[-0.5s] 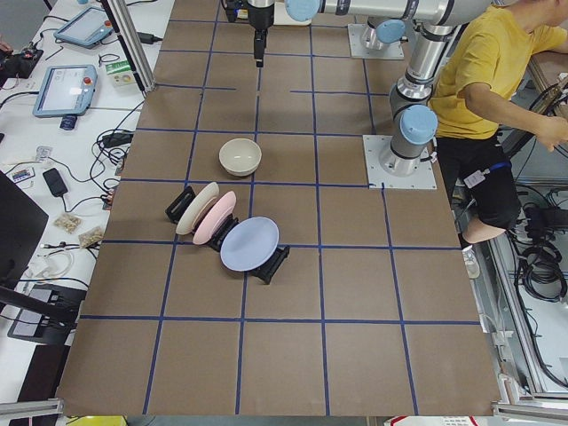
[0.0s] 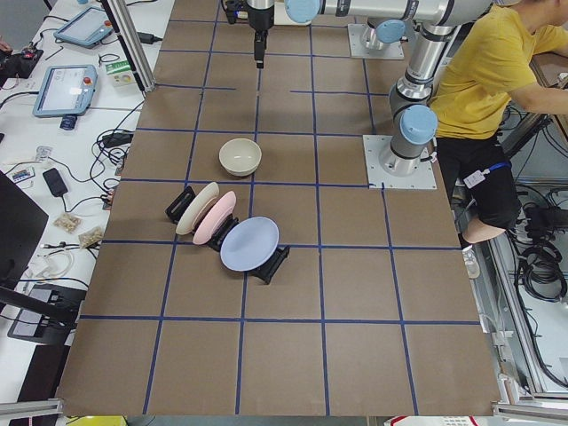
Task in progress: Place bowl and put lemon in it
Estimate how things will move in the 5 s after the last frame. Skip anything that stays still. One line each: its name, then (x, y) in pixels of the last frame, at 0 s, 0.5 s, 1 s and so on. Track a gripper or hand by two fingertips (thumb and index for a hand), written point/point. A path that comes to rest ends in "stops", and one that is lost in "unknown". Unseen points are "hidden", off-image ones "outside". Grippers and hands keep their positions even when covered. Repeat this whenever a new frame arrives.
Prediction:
cream bowl: (240, 157) (240, 157) (240, 157) (240, 157) (240, 157) (241, 157) (242, 151) (244, 140) (246, 102) (249, 88) (251, 83)
right gripper: (260, 68)/(260, 63) (253, 107)/(253, 99) (247, 145)/(247, 135) (240, 183)/(240, 171) (238, 182)/(238, 174) (236, 181)/(236, 176) (237, 175)/(237, 170) (238, 164)/(238, 159) (244, 124)/(244, 120) (249, 106)/(249, 102) (251, 99)/(251, 95)

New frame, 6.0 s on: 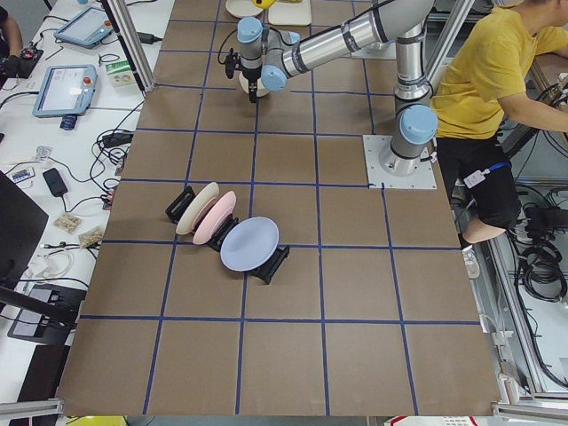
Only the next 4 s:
yellow lemon: (263, 2) (258, 24) (254, 47) (257, 63) (258, 74) (257, 79) stops
right gripper: (253, 102)/(253, 93) (258, 96)/(258, 87) (263, 89)/(263, 81) (270, 78)/(270, 71) (271, 71)/(271, 65) (265, 69)/(265, 63) (262, 68)/(262, 62) stops
left gripper: outside outside (253, 51)/(253, 44) (254, 67)/(255, 59) (254, 76)/(255, 68) (251, 77)/(252, 68) outside outside outside
hand on the left: outside outside outside outside outside (509, 132)/(501, 139) (505, 138)/(498, 145) (495, 148)/(492, 157) (486, 159)/(485, 168)
hand on the right: outside outside outside outside outside (498, 160)/(512, 170) (496, 160)/(508, 170) (493, 161)/(501, 172) (489, 162)/(494, 174)

